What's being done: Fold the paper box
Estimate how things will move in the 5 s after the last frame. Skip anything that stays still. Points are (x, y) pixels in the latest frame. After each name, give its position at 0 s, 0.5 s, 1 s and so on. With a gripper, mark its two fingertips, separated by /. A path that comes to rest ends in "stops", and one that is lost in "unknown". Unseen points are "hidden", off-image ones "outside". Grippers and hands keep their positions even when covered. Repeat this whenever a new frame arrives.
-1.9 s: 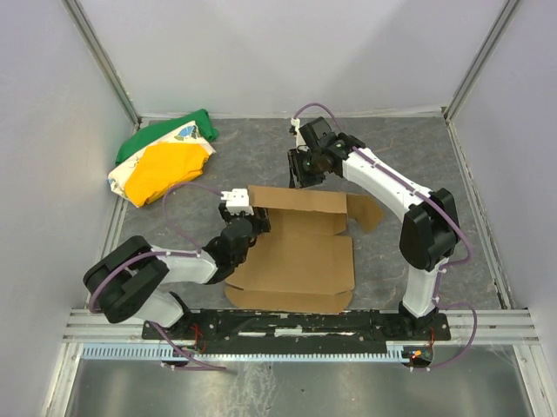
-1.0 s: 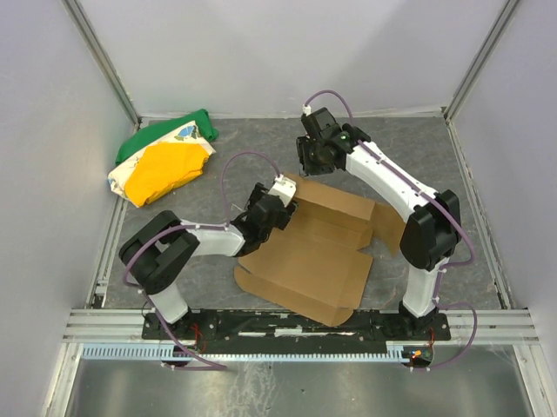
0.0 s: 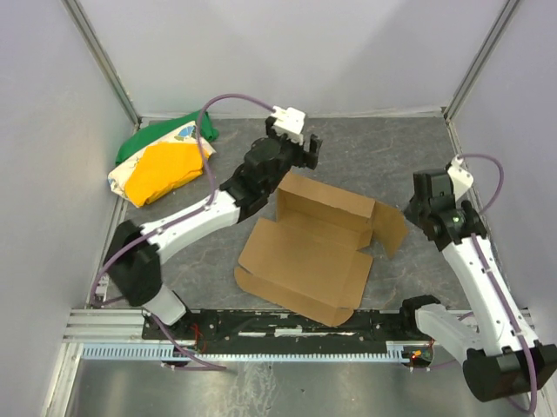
brown cardboard box: (315, 248) (312, 248) (306, 246) (302, 242) (302, 240) (305, 242) (308, 246) (308, 245) (307, 242) (304, 239) (296, 238)
robot's left gripper: (292, 127)/(320, 139) (295, 140)/(319, 152) (296, 149)/(319, 162) (290, 147)/(313, 158) (291, 148)/(314, 159) (291, 155)/(313, 167) (282, 157)/(305, 170) (281, 158)/(303, 171) (284, 156)/(305, 169) (289, 153)/(309, 165) (289, 153)/(307, 164)
robot's right gripper: (409, 208)/(420, 215) (397, 228)/(407, 235) (376, 215)/(394, 224) (350, 205)/(366, 210) (341, 205)/(357, 207) (336, 221)/(352, 220) (337, 212)/(353, 209) (335, 209)/(350, 207) (334, 203)/(349, 199) (332, 204)/(345, 201) (334, 199)/(336, 198)

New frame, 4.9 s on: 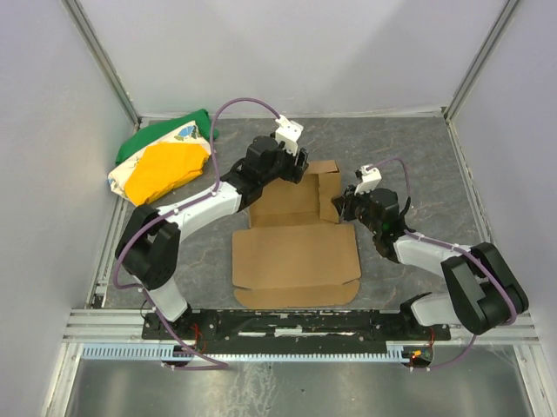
brown cardboard box: (295, 236) (298, 243) (303, 264) (304, 257) (303, 246) (302, 241) (302, 241) (302, 241) (299, 236) (268, 193) (282, 191)
robot's left gripper: (290, 154)/(308, 165) (291, 159)/(304, 167) (290, 177)/(298, 183) (293, 173)/(300, 179) (263, 147)/(273, 151) (215, 153)/(229, 153) (206, 167)/(219, 167) (207, 168)/(221, 168) (211, 170)/(224, 170) stops
robot's right gripper: (332, 199)/(337, 198) (332, 202)/(335, 201) (324, 208)/(330, 206) (336, 203)/(336, 203) (338, 189)/(353, 190) (316, 150)/(346, 145) (324, 142)/(347, 136) (311, 179)/(327, 165) (301, 178)/(315, 166) (321, 170)/(321, 170) (323, 213)/(323, 213)

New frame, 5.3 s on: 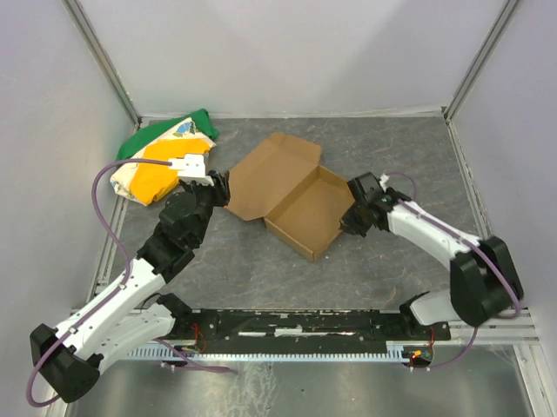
brown cardboard box: (292, 193) (289, 199) (289, 199) (289, 199) (289, 192) (293, 186) (303, 200) stops
robot's left gripper: (212, 170)/(227, 171) (214, 171)/(230, 172) (217, 174)/(233, 175) (223, 178)/(245, 181) (224, 180)/(245, 183) (226, 184)/(244, 185) (227, 167)/(245, 162) (238, 186)/(256, 182) (240, 183)/(258, 179) (245, 174)/(259, 171) (256, 168)/(258, 168)
robot's right gripper: (341, 228)/(341, 228) (305, 228)/(314, 238) (337, 160)/(359, 160) (336, 192)/(354, 187) (331, 193)/(343, 190) (340, 202)/(340, 202) (335, 217)/(356, 219) (346, 172)/(374, 177) (343, 165)/(357, 168) (341, 167)/(348, 169) (344, 168)/(344, 168)

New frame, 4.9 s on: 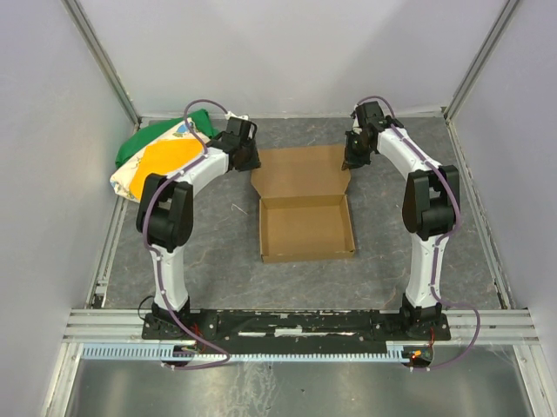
brown cardboard box: (304, 202) (301, 202) (305, 216) (302, 213) (302, 215) (303, 218) (308, 220) (311, 222) (313, 216) (321, 198) (324, 201)
robot's left gripper: (252, 167)/(260, 166) (260, 165)/(260, 165) (264, 176)/(264, 176) (253, 179)/(254, 179) (249, 185)/(250, 185) (257, 184)/(257, 184) (272, 180)/(273, 180) (273, 180)/(273, 180) (272, 179)/(272, 180) (238, 160)/(252, 163) (232, 181)/(242, 180)
robot's right gripper: (344, 167)/(345, 168) (343, 169)/(343, 169) (345, 190)/(345, 190) (350, 192)/(350, 192) (352, 202)/(358, 202) (355, 195)/(378, 193) (325, 149)/(351, 135) (328, 168)/(349, 154) (328, 171)/(333, 168) (344, 162)/(345, 162) (339, 168)/(339, 168)

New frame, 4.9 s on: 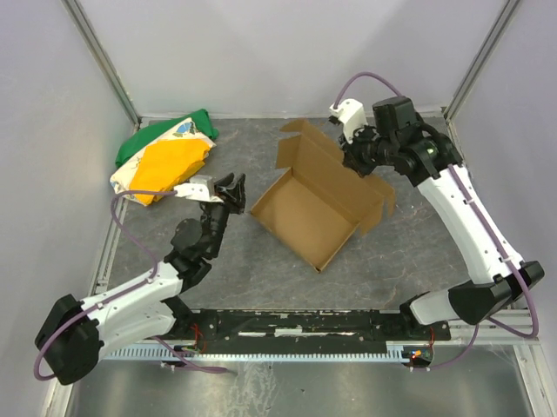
brown cardboard box: (323, 195) (326, 216) (328, 234) (320, 239) (308, 244) (299, 247) (307, 252) (314, 253) (316, 254) (315, 255) (319, 244)
robot's left gripper: (232, 173)/(243, 174) (216, 185)/(225, 182) (246, 173)/(252, 171) (258, 196)/(260, 195) (265, 210)/(266, 210) (253, 216)/(254, 215) (237, 221)/(240, 220) (244, 188)/(263, 197) (272, 186)/(285, 211) (289, 207)/(292, 235) (297, 209)/(299, 223)
robot's right gripper: (344, 162)/(344, 162) (343, 177)/(343, 177) (339, 183)/(339, 183) (333, 189)/(333, 189) (317, 198)/(317, 198) (304, 231)/(304, 231) (311, 238)/(311, 238) (322, 225)/(322, 225) (323, 226)/(323, 226) stops

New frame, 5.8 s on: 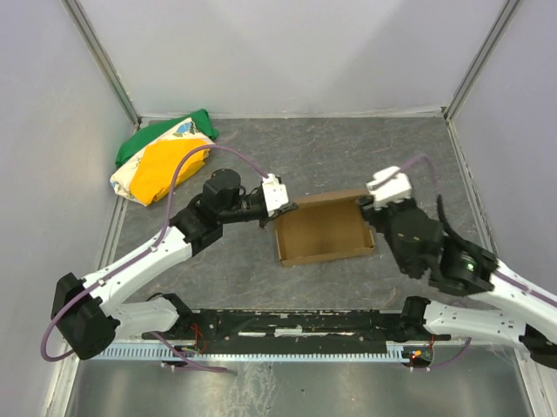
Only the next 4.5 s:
brown cardboard box: (324, 228) (325, 224) (326, 220) (329, 213) (332, 205) stops
robot's left gripper: (297, 205)/(297, 205) (302, 199)/(302, 199) (308, 187)/(308, 187) (311, 181)/(311, 181) (312, 169)/(313, 169) (306, 164)/(306, 164) stops
robot's right gripper: (364, 194)/(389, 185) (413, 205)/(431, 208) (376, 180)/(401, 176) (402, 122)/(426, 125) (393, 183)/(410, 187) (375, 173)/(388, 173) (370, 177)/(381, 176) (365, 179)/(371, 179) (367, 171)/(372, 171) (365, 175)/(371, 176)

